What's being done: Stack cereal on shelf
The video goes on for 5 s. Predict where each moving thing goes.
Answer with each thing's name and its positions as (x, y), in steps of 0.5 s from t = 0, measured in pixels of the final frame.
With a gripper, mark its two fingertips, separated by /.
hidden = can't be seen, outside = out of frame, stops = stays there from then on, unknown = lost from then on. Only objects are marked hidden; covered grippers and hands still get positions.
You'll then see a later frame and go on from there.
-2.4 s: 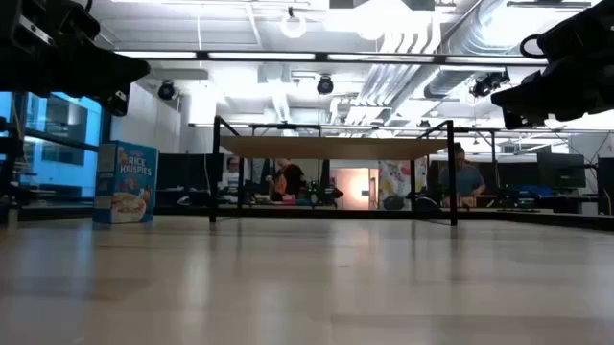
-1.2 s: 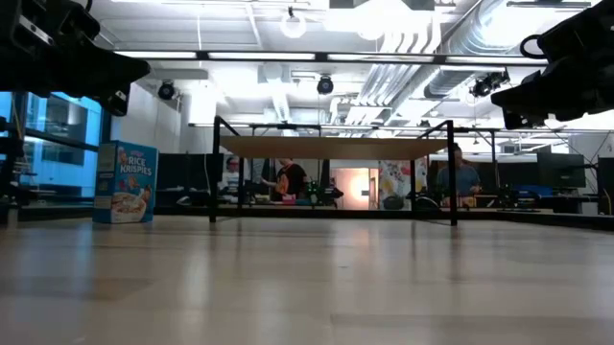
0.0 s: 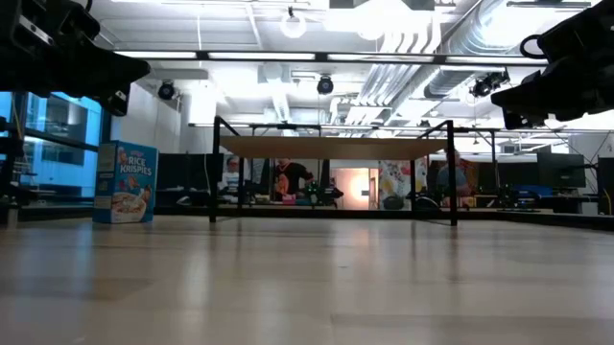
robot's left gripper: (150, 70)/(150, 70) (150, 70)/(150, 70) (150, 70)/(150, 70) (150, 70)/(150, 70) (150, 68)/(150, 68) (155, 42)/(155, 41) (182, 45)/(181, 29) (145, 108)/(158, 100) (130, 125)/(149, 126) (125, 144)/(142, 152) (121, 158)/(137, 169)

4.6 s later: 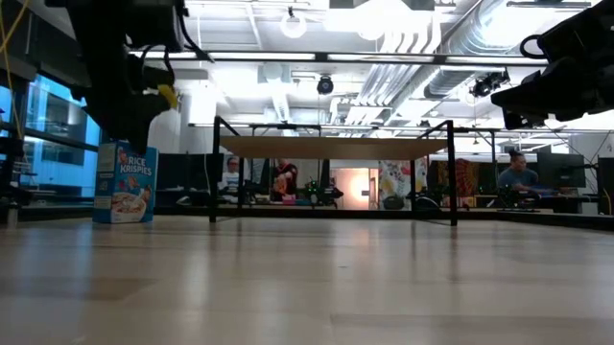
blue Rice Krispies box: (126, 182) (125, 182) (142, 151) (189, 76) (238, 76) (263, 102) (263, 107) (260, 109) (259, 110) (258, 114) (257, 116)
robot's left gripper: (125, 147)/(142, 156) (121, 159)/(137, 170) (123, 159)/(130, 166) (158, 67)/(165, 69) (251, 58)/(255, 58) (267, 90)/(268, 93) (257, 98)/(259, 99) (255, 99)/(258, 100) (254, 100)/(257, 101) (254, 100)/(259, 100) (256, 78)/(265, 80)

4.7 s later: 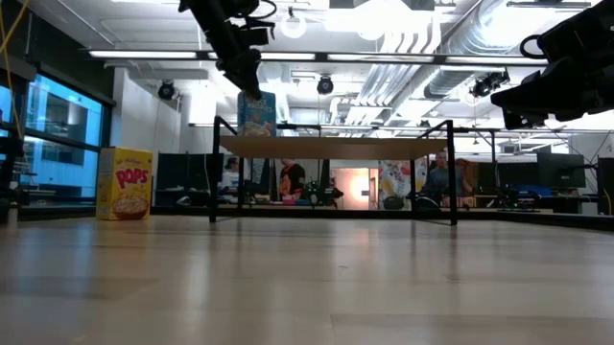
robot's left gripper: (252, 96)/(259, 98) (259, 67)/(269, 64) (258, 50)/(259, 49) (251, 102)/(251, 102) (250, 114)/(250, 114) (243, 120)/(243, 120) (226, 80)/(226, 80) (208, 43)/(208, 43) (198, 39)/(198, 39) stops
robot's right gripper: (493, 100)/(493, 100) (493, 100)/(493, 100) (493, 100)/(493, 100) (493, 100)/(493, 100) (493, 100)/(493, 100) (493, 100)/(493, 100) (493, 100)/(493, 100) (493, 100)/(493, 100) (493, 100)/(493, 100) (486, 15)/(486, 15) outside

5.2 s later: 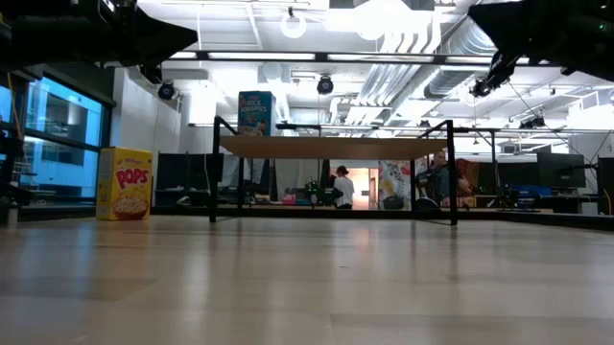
robot's left gripper: (198, 36)/(198, 36) (198, 37)/(198, 37) (198, 37)/(198, 37) (198, 32)/(198, 32) (207, 16)/outside (199, 27)/outside (23, 30)/outside outside outside outside outside
robot's right gripper: (467, 12)/(467, 12) (417, 16)/(417, 16) (401, 32)/(401, 32) (402, 39)/(402, 39) (399, 45)/(399, 45) (399, 46)/(399, 46) (400, 51)/(400, 51) (400, 53)/(400, 53) (403, 62)/(403, 62) stops

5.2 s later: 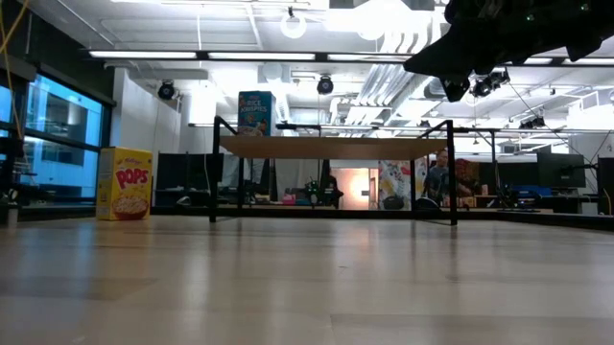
blue Rice Krispies box: hidden hidden hidden hidden hidden (263, 33) (260, 85) (254, 102) (256, 104) stops
robot's left gripper: outside outside outside outside outside (255, 27)/(259, 24) (258, 75)/(261, 75) (251, 89)/(254, 89) (252, 89)/(256, 89) (252, 80)/(257, 82) (269, 44)/(277, 40)
robot's right gripper: (404, 66)/(404, 66) (402, 69)/(402, 69) (402, 75)/(402, 75) (397, 82)/(397, 82) (391, 60)/(391, 60) (392, 65)/(392, 65) (393, 72)/(393, 72) (392, 76)/(392, 76) stops

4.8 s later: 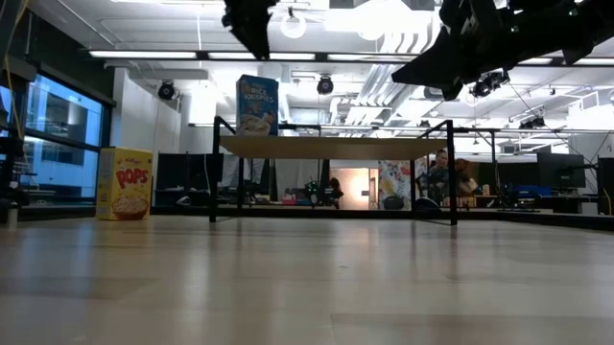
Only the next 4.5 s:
robot's left gripper: (260, 58)/(267, 59) (286, 43)/(287, 42) (267, 93)/(267, 93) (252, 102)/(252, 102) (243, 107)/(243, 107) (243, 84)/(243, 84) (217, 60)/(217, 60) (207, 40)/(207, 40) stops
robot's right gripper: (392, 77)/(392, 77) (392, 77)/(392, 77) (391, 73)/(391, 73) (391, 73)/(391, 73) (391, 73)/(391, 73) (391, 74)/(391, 74) (390, 72)/(390, 72) (390, 71)/(390, 71) (388, 61)/(388, 61) (388, 6)/(388, 6)

